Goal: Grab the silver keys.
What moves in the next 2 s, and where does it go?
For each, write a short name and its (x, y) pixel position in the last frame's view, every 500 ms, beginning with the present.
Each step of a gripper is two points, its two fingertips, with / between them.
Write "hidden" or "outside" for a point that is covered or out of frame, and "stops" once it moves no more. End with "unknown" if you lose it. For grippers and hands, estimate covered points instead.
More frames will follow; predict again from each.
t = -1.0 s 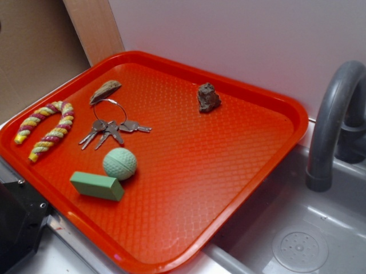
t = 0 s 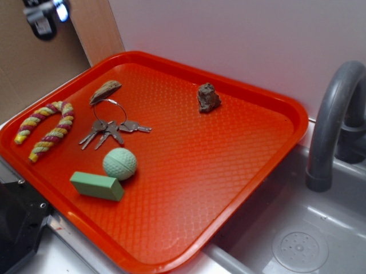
silver keys on wire ring: (112, 126) (112, 126) (112, 126) (112, 125) (99, 97)
robot's right gripper: (66, 19)/(62, 32) (122, 88)/(107, 109) (140, 108)/(132, 128) (134, 115)/(131, 124) (115, 89)/(113, 95)

